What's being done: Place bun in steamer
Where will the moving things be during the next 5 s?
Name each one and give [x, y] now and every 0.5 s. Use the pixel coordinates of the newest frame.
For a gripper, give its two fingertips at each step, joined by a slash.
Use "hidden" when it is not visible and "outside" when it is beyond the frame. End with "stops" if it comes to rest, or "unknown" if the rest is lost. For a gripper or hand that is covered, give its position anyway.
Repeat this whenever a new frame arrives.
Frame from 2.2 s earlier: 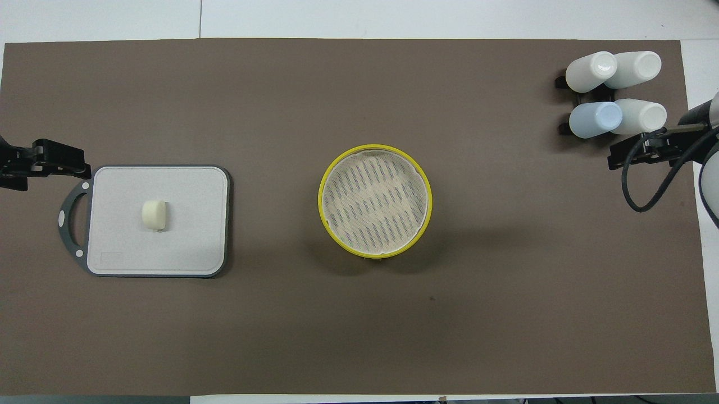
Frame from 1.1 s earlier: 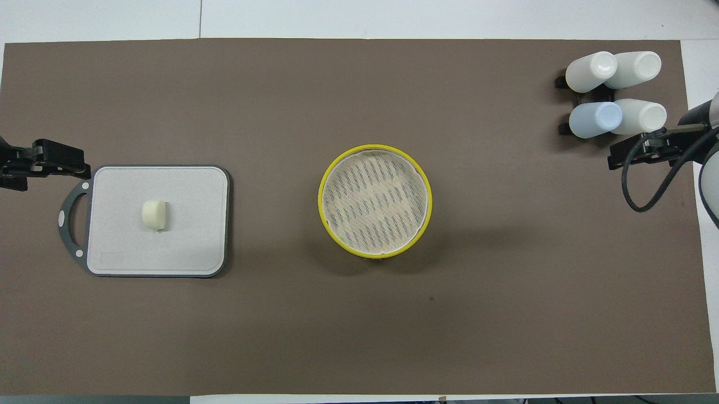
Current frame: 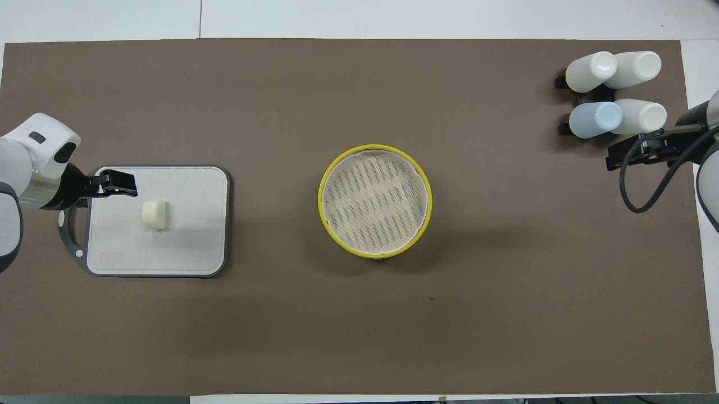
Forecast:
small white bun: [155, 214] [155, 214] [155, 214] [155, 214] [155, 216] [156, 218] [150, 213] [140, 205] [135, 198] [144, 194] [155, 191]
yellow-rimmed woven steamer lid: [375, 201] [375, 201] [375, 201] [375, 201] [375, 201] [375, 201] [375, 201] [375, 201] [376, 203] [380, 209] [393, 200]
robot's left gripper: [131, 192]/[84, 202] [150, 201]/[108, 211] [154, 201]/[112, 211] [161, 202]/[121, 212] [171, 208]/[133, 216] [162, 212]/[151, 214] [152, 204]/[142, 206] [145, 197]/[133, 200] [145, 191]/[133, 194] [150, 187]/[137, 190] [165, 183]/[152, 187]
robot's right gripper: [667, 160]/[610, 164] [615, 167]/[557, 171] [467, 210]/[411, 210] [383, 225]/[333, 223] [354, 223]/[308, 217] [341, 210]/[299, 203] [343, 205]/[302, 199] [344, 206]/[307, 201] [330, 208]/[320, 207] [329, 208]/[325, 208] [343, 191]/[338, 191]

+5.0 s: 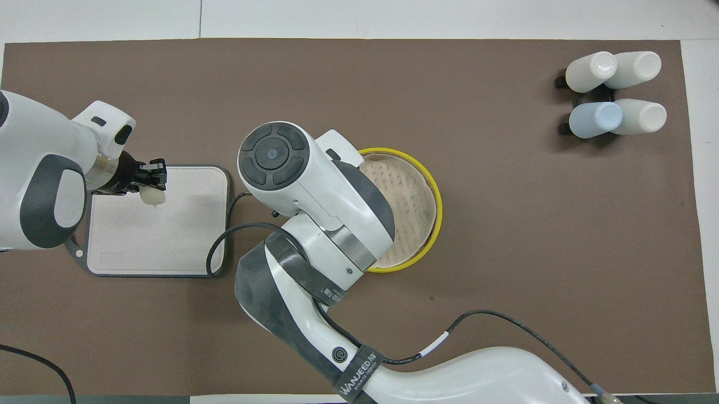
small white bun: [152, 192] [201, 188] [264, 185] [279, 189] hidden hidden hidden hidden [373, 208] hidden hidden
yellow-rimmed woven steamer lid: [381, 210] [485, 147] [577, 110] [579, 111] [576, 116] [579, 115] [585, 115] [584, 116] [549, 129] [456, 167] [386, 195]
robot's left gripper: [163, 184]/[150, 187] [192, 181]/[177, 186] [271, 175]/[257, 181] [371, 194]/[357, 201] [376, 189]/[363, 195] [375, 197]/[362, 203] [378, 200]/[359, 209] [387, 186]/[351, 204] [317, 142]/[278, 172] [164, 131]/[115, 158] [66, 155]/[10, 176]
robot's right gripper: [335, 198]/[331, 198] [435, 137]/[430, 137] [506, 122]/[501, 123] [508, 128]/[503, 128] [507, 130]/[503, 130] [514, 129]/[509, 129] [515, 129]/[510, 129] [514, 130]/[509, 130] [498, 129]/[494, 129] [396, 165]/[391, 165] [329, 189]/[324, 189]

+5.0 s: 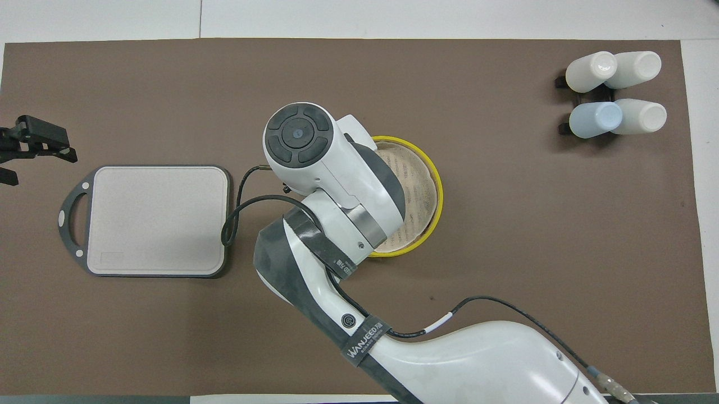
robot's left gripper: [66, 155]/[9, 177] [63, 177]/[6, 197] [71, 191]/[13, 207] [69, 184]/[11, 199] [78, 178]/[19, 191] [86, 180]/[29, 192] stops
robot's right gripper: [328, 189]/[323, 189] [323, 187]/[319, 186] [324, 186]/[320, 185] [326, 188]/[322, 187] [325, 190]/[320, 189] [325, 194]/[320, 193] [325, 195]/[321, 194] [336, 198]/[312, 194] [373, 168]/[323, 165] [530, 125]/[473, 130] [612, 154]/[557, 157]

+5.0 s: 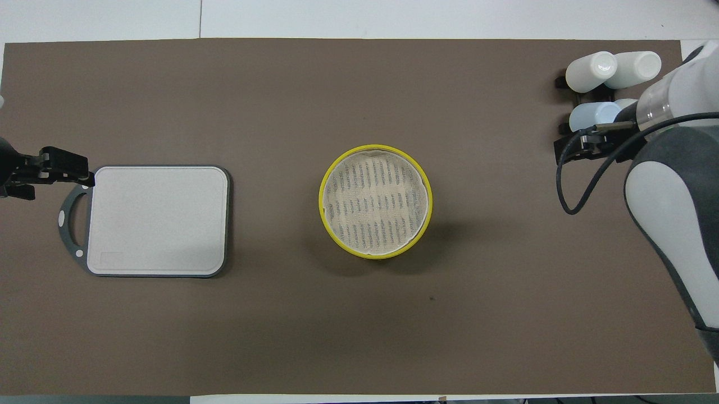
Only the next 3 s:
robot's right gripper: [614, 155]/[559, 158] [656, 156]/[600, 154] [661, 163]/[604, 161] [670, 164]/[613, 162] [673, 161]/[616, 164] stops

